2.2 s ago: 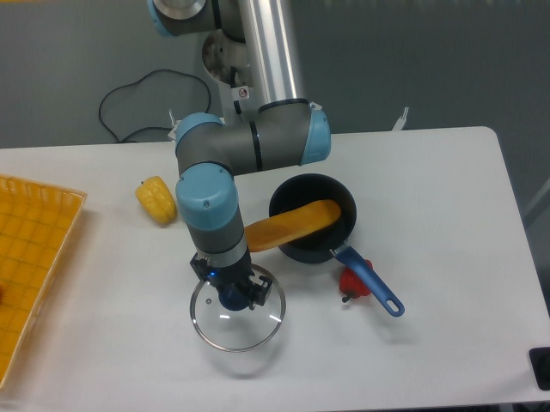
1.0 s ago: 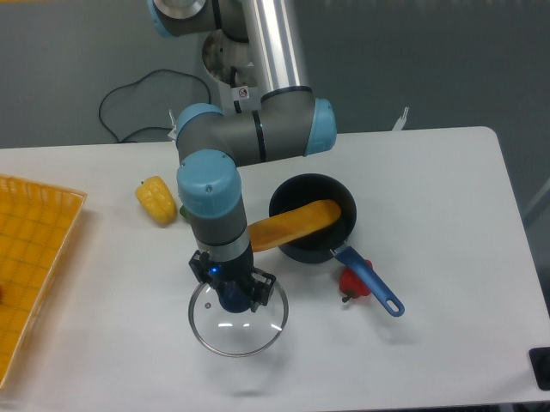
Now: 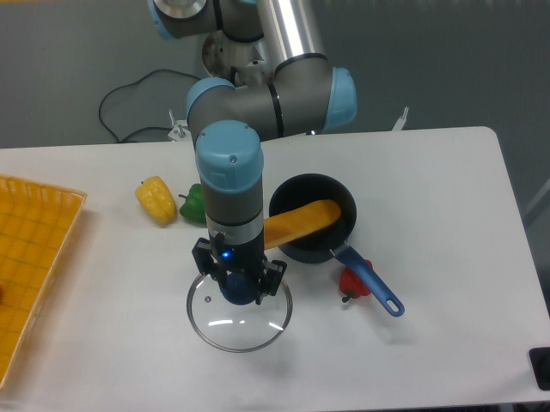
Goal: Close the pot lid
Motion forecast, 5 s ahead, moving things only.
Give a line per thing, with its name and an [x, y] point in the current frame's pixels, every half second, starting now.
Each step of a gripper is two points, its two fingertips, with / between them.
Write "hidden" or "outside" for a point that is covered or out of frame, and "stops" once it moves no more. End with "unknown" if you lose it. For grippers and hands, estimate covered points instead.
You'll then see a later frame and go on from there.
glass lid with blue knob: [239, 306] [242, 296] [248, 280] [256, 263] [263, 248] [271, 232] [277, 223] [282, 218] [288, 215] [294, 210] [294, 210]
gripper: [256, 299]/[231, 291] [259, 289]/[233, 280] [268, 272]/[244, 260] [273, 262]/[251, 247] [283, 245]/[263, 229] [290, 228]/[272, 211] [294, 224]/[278, 206] [297, 221]/[282, 203] [304, 218]/[289, 200] [308, 211]/[294, 193] [308, 213]/[294, 195]

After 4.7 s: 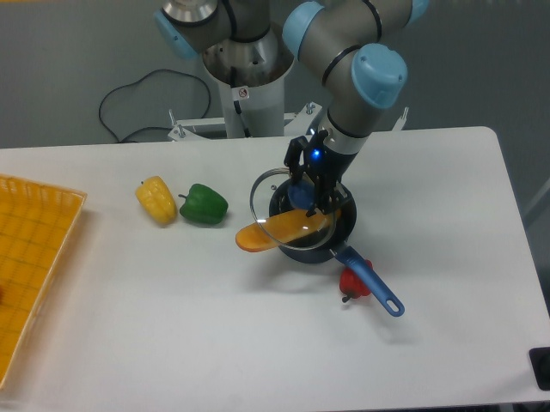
gripper: [308, 211]/[294, 192] [310, 212]/[297, 194] [311, 213]/[298, 195] [309, 212]/[296, 194] [308, 211]/[296, 193] [312, 210]/[300, 192] [312, 209]/[299, 190] [314, 208]/[301, 188] [314, 208]/[300, 188] [319, 212]/[298, 181] [325, 213]/[301, 178]

